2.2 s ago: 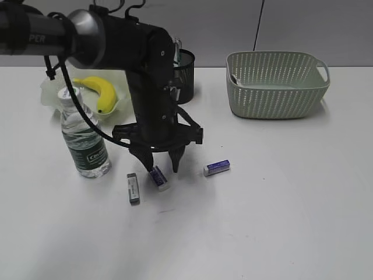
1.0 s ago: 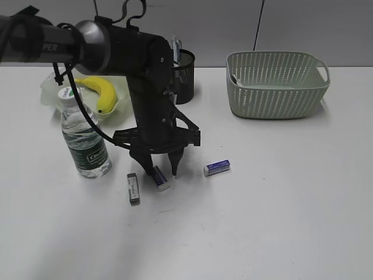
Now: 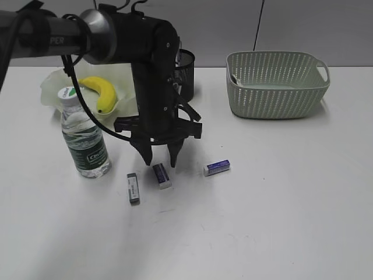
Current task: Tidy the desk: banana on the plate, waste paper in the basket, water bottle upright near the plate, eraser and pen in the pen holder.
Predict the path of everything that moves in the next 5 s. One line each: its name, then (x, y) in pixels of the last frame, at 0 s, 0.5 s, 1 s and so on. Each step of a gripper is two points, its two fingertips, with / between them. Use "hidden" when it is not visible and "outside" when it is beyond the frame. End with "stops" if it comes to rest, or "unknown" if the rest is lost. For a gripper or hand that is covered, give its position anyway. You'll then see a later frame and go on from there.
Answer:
blue and white eraser: (162, 176) (165, 157) (169, 139) (175, 110) (191, 42) hidden hidden hidden hidden hidden hidden
robot's left gripper: (151, 160)/(172, 161) (151, 170)/(171, 172) (157, 169)/(167, 169) (172, 98)/(181, 99) (188, 21)/(197, 20) (180, 32)/(188, 32) (169, 48)/(185, 48) (146, 26)/(169, 26) outside outside outside

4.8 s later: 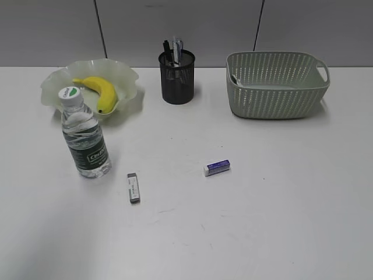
robot's right gripper: outside outside (277, 139)/(287, 116) (226, 159)/(230, 135) (215, 169)/(217, 147) (213, 176)/(214, 163) (184, 136)/(186, 132) (141, 32)/(145, 29) (177, 27)/(181, 25) (173, 37)/(180, 35) (166, 36)/(183, 32)

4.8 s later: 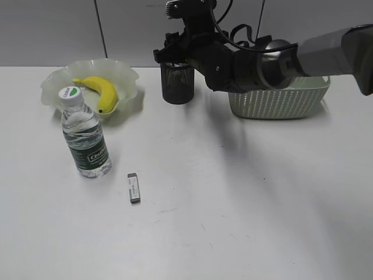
robot's left gripper: outside outside outside outside outside outside outside (91, 179)/(120, 174) (116, 197)/(143, 193) (124, 191)/(150, 190) (123, 192)/(148, 193)
robot's right gripper: (169, 38)/(185, 34) (158, 25)/(176, 20) (187, 46)/(209, 40) (283, 121)/(306, 107) outside outside stops

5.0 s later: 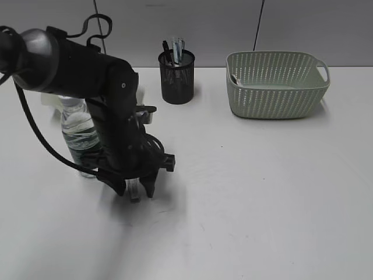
grey and white eraser: (133, 188) (133, 188) (167, 128) hidden hidden hidden hidden hidden hidden hidden hidden
robot's left gripper: (123, 192)/(148, 193) (131, 192)/(144, 193) (163, 134)/(171, 135) (181, 32)/(189, 33) (177, 29)/(184, 28) (176, 43)/(190, 42) (161, 21)/(183, 18) outside outside outside outside

